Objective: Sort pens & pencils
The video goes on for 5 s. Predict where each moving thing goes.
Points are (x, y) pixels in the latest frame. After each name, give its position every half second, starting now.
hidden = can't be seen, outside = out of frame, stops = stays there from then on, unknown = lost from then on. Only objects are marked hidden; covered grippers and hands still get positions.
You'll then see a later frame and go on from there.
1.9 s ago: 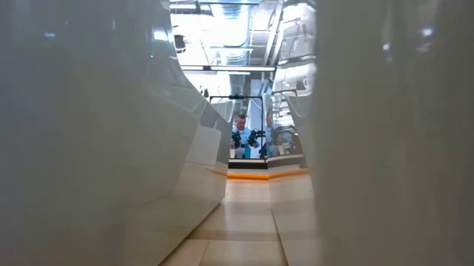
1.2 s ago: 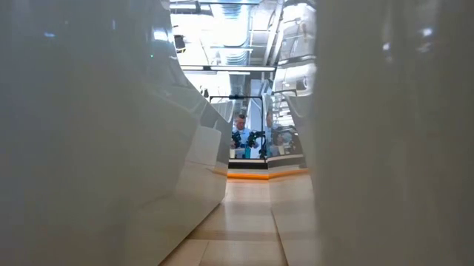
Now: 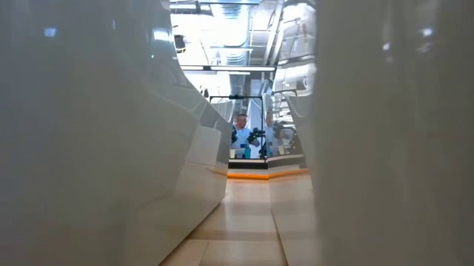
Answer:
glossy white bin: (374, 132) (374, 132) (374, 132) (374, 132) (374, 132) (374, 132) (374, 132) (374, 132) (374, 130) (372, 129) (387, 112)

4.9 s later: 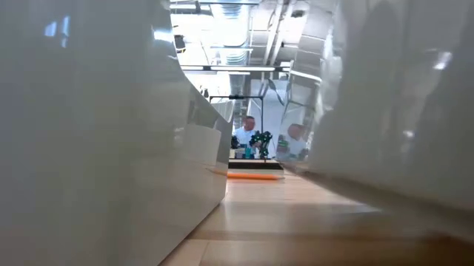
glossy white bin: (389, 109) (372, 132) (367, 132) stops

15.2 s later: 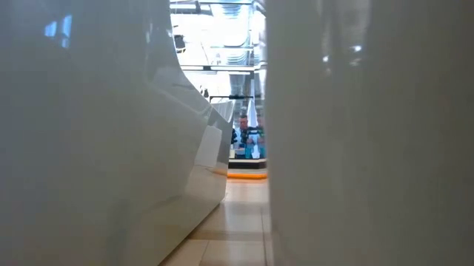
glossy white bin: (367, 132) (367, 132) (367, 132) (367, 132) (367, 132) (367, 132) (367, 132) (371, 135) (380, 143) (387, 149) (387, 149)

